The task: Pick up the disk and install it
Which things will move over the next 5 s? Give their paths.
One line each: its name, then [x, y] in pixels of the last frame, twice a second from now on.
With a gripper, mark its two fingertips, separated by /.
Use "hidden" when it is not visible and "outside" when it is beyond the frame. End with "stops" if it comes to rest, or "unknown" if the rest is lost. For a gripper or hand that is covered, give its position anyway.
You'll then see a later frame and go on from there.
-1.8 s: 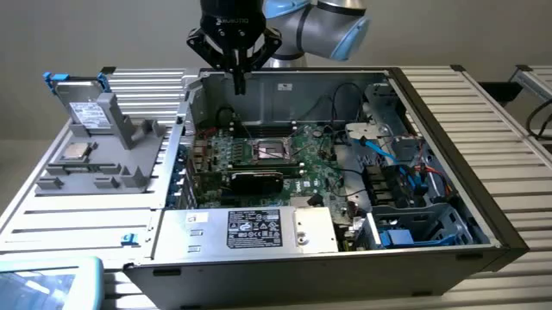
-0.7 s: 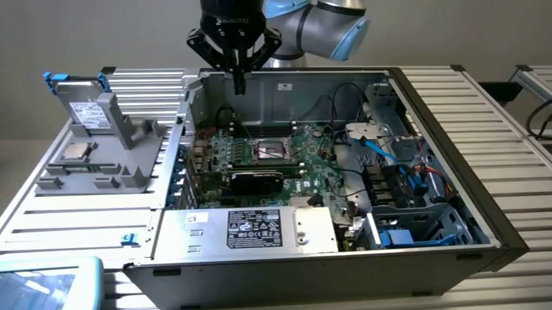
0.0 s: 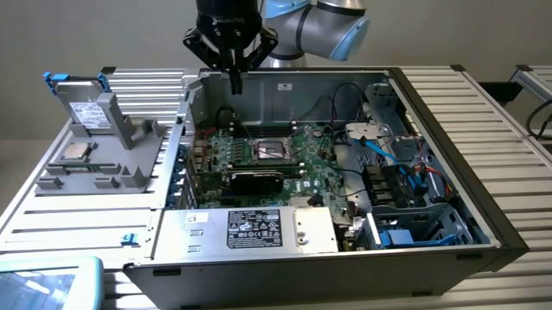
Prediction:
gripper: [238, 92]/[238, 92] [230, 92]/[229, 92] [217, 91]/[216, 91] [203, 91]/[202, 91] [189, 91]/[188, 91] [174, 91]/[174, 91] [160, 90]/[160, 90] [147, 89]/[147, 89] [136, 88]/[136, 88] [131, 83]/[130, 83] [125, 79]/[125, 79]

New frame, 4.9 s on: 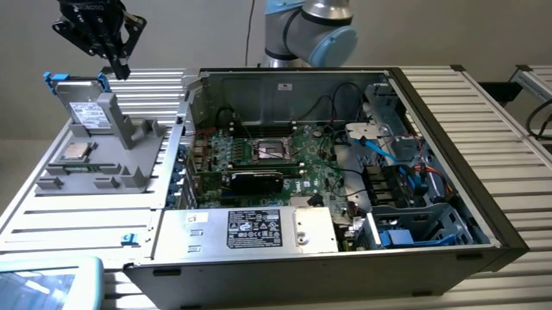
gripper: [126, 80]/[126, 80] [121, 77]/[120, 77] [113, 75]/[112, 75] [106, 72]/[105, 72] [98, 70]/[98, 70] [92, 67]/[91, 67] [87, 65]/[87, 65] [83, 62]/[82, 62] [78, 60]/[78, 60] [70, 59]/[70, 59] [62, 58]/[62, 58]

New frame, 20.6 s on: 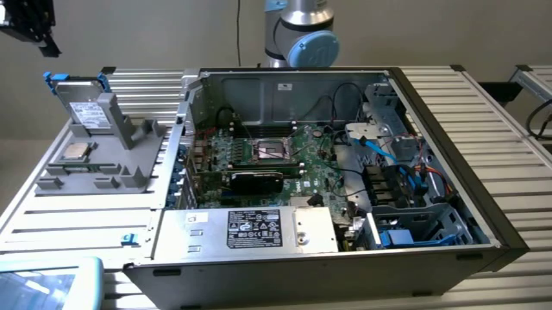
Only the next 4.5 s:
gripper: [55, 60]/[55, 60] [58, 57]/[53, 63] [61, 56]/[51, 68] [64, 59]/[53, 72] [65, 63]/[54, 77] [67, 67]/[56, 81] [69, 70]/[57, 85] [71, 74]/[60, 89] [73, 78]/[62, 94] [75, 81]/[64, 97]

